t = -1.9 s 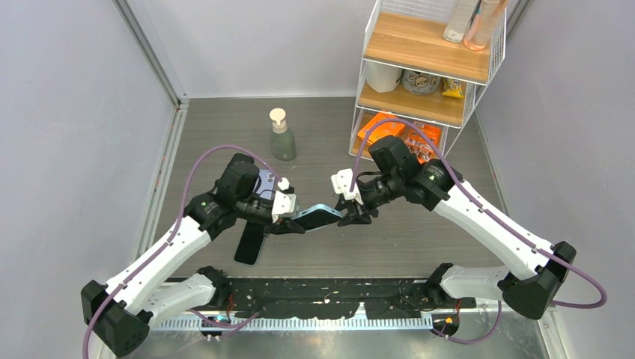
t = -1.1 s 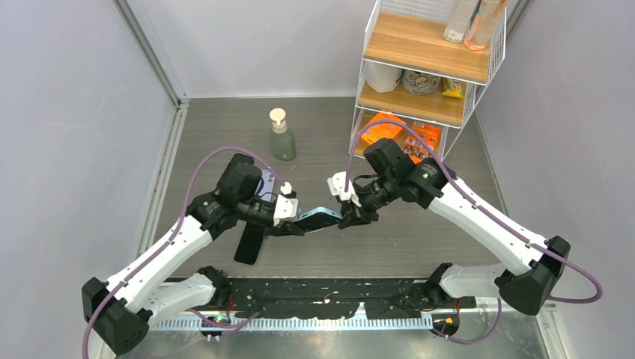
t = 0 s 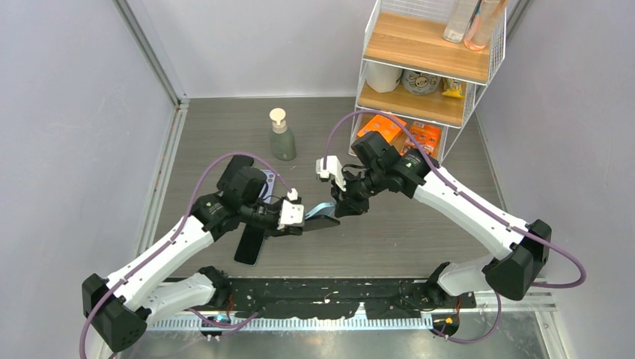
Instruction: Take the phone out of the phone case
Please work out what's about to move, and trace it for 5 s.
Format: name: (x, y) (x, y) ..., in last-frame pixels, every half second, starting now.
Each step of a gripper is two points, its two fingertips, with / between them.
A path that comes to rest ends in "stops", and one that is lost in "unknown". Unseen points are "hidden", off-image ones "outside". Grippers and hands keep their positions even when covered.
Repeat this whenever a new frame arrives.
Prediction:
black phone: (316, 221) (314, 213) (309, 203) (309, 200) (309, 200) (309, 198) (309, 197) (309, 198) (310, 199) (310, 199) (312, 205)
light blue phone case: (315, 215) (314, 209) (309, 201) (309, 199) (309, 199) (309, 197) (309, 196) (309, 197) (310, 198) (310, 198) (312, 204)
robot's left gripper: (303, 230)/(303, 234) (301, 220)/(301, 225) (299, 214)/(300, 218) (300, 213)/(301, 218) (301, 214)/(301, 218) (300, 211)/(301, 216) (300, 211)/(301, 215) (300, 211)/(301, 215) (301, 212)/(302, 217) (302, 212)/(303, 216) (303, 219)/(304, 224)
robot's right gripper: (336, 214)/(336, 211) (333, 211)/(333, 199) (344, 212)/(343, 191) (340, 215)/(337, 195) (337, 215)/(333, 195) (337, 217)/(333, 198) (334, 216)/(330, 198) (342, 213)/(339, 195) (338, 213)/(334, 196) (337, 214)/(333, 197) (337, 219)/(333, 203)

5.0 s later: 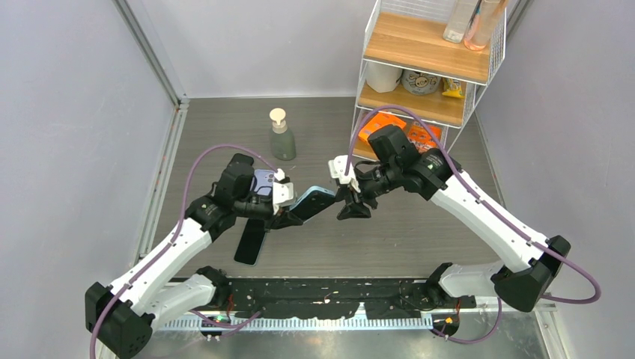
robot's left gripper: (304, 218)/(304, 222) (304, 224)/(304, 228) (303, 220)/(304, 224) (303, 205)/(305, 218) (298, 179)/(305, 200) (296, 169)/(306, 193) (302, 174)/(312, 193) (312, 176)/(320, 191) (316, 177)/(323, 190) (318, 177)/(325, 189) (321, 179)/(327, 190)
robot's right gripper: (337, 218)/(333, 201) (330, 219)/(327, 204) (324, 216)/(322, 208) (322, 210)/(322, 208) (327, 208)/(327, 206) stops

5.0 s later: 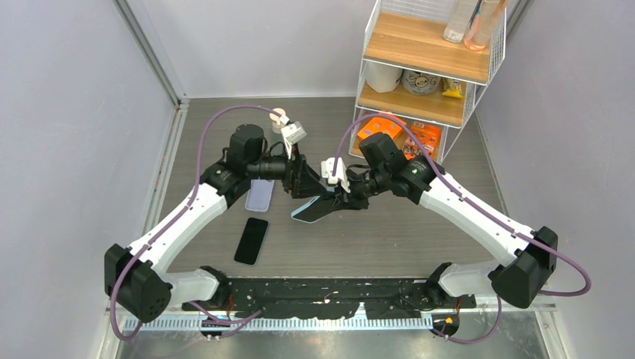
black phone: (316, 207) (319, 207) (321, 209) (319, 210) (326, 206) (353, 205) (366, 209) (372, 218) (381, 219) (388, 215) (389, 215)
light blue phone case: (315, 205) (318, 206) (320, 208) (319, 214) (322, 221) (322, 221) (322, 221) (322, 221) (322, 221) (321, 221) (314, 208)
robot's left gripper: (321, 179)/(327, 190) (324, 180)/(330, 190) (329, 182)/(333, 188) (334, 190)/(336, 194) (323, 190)/(325, 192) (304, 196)/(312, 208) (309, 211)/(314, 226) (315, 223)/(317, 236) (312, 222)/(313, 233) (309, 228)/(309, 228) (295, 214)/(295, 214)
robot's right gripper: (332, 208)/(332, 206) (334, 208)/(334, 206) (337, 210)/(336, 208) (333, 207)/(332, 205) (339, 206)/(339, 204) (371, 207)/(371, 205) (381, 208)/(382, 206) (386, 220)/(387, 218) (397, 222)/(398, 220) (401, 219)/(402, 217) (401, 218)/(402, 216)

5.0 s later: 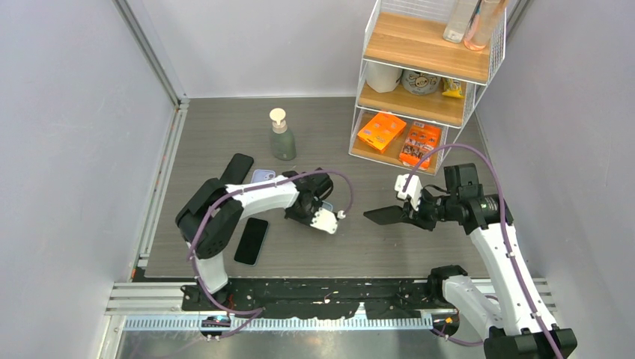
black phone: (389, 215) (387, 214) (386, 213) (386, 214) (384, 215) (369, 219) (328, 223) (309, 236) (301, 239) stops
light blue phone case: (314, 207) (301, 199) (300, 194) (300, 189) stops
robot's left gripper: (294, 213)/(293, 214) (279, 202)/(278, 202) (280, 191)/(280, 191) (285, 184)/(283, 184) (298, 179)/(280, 189) (296, 166)/(285, 188) (259, 164)/(266, 191) (247, 165)/(260, 190) stops
robot's right gripper: (401, 218)/(402, 216) (400, 217)/(400, 215) (399, 216)/(400, 214) (399, 217)/(400, 215) (398, 218)/(398, 216) (383, 223)/(383, 221) (336, 219)/(336, 217) (316, 232)/(315, 231) (312, 232)/(311, 231) (308, 232)/(308, 231) (308, 231)/(308, 227)

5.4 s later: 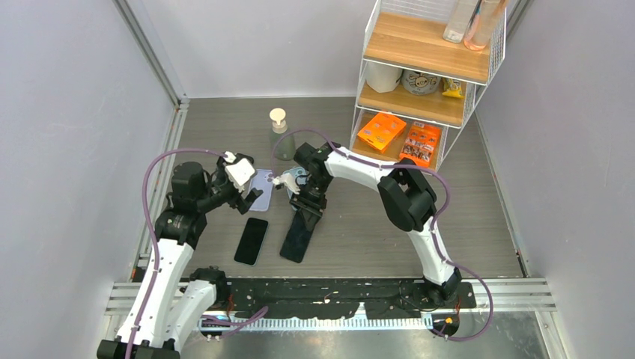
robot's left gripper: (244, 167)/(262, 190) (243, 167)/(261, 190) (242, 167)/(260, 190) (239, 168)/(258, 190) (234, 167)/(256, 188) (229, 166)/(252, 185) (226, 164)/(250, 184) (225, 165)/(250, 183) (207, 161)/(236, 175) (195, 165)/(224, 173) (206, 160)/(231, 166)
robot's right gripper: (309, 230)/(310, 224) (309, 230)/(311, 224) (310, 230)/(312, 221) (309, 229)/(312, 219) (323, 234)/(325, 221) (315, 248)/(316, 234) (315, 236)/(316, 221) (321, 211)/(325, 197) (312, 210)/(317, 197) (303, 216)/(307, 202) (310, 203)/(318, 180)

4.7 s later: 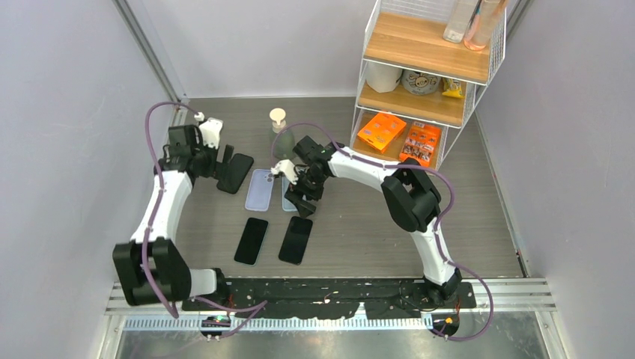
robot's left gripper: (197, 163)/(226, 170) (210, 161)/(234, 166) (223, 164)/(247, 170) (224, 166)/(247, 172) (224, 173)/(246, 180) (219, 179)/(242, 186) (217, 175)/(240, 181) (218, 174)/(241, 181) stops
robot's right gripper: (303, 217)/(308, 200) (317, 193)/(327, 169) (328, 186)/(342, 166) (327, 187)/(340, 167) (327, 186)/(340, 167) (326, 187)/(339, 169) (326, 188)/(339, 169) (326, 187)/(339, 169) (326, 188)/(339, 170) (327, 187)/(340, 170) (332, 180)/(348, 166)

